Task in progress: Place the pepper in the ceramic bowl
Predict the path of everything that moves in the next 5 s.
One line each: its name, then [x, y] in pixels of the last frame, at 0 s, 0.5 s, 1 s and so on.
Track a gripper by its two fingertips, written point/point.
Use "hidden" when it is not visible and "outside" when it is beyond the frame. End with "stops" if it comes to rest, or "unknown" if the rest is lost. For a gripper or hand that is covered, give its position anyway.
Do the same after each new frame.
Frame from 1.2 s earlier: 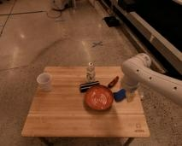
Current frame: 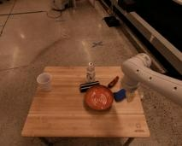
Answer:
red chili pepper: [113, 82] [113, 82] [113, 82] [113, 82] [113, 82] [113, 82] [113, 82] [113, 82] [113, 82] [115, 81] [116, 80]
robot's right gripper: [127, 101]/[119, 87] [127, 101]/[119, 87] [127, 101]/[119, 87] [123, 95]/[114, 82] [120, 91]/[110, 80] [119, 86]/[109, 77] [118, 85]/[108, 77] [117, 85]/[107, 78] [114, 84]/[109, 81] [114, 81]/[113, 81] [115, 79]/[114, 78]

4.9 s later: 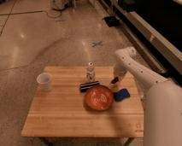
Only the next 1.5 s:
red chili pepper: [116, 79] [114, 83] [107, 93] [100, 99]
robot's right gripper: [115, 79]/[115, 78] [112, 84]/[111, 83] [105, 94]/[104, 93] [103, 101]/[92, 95]

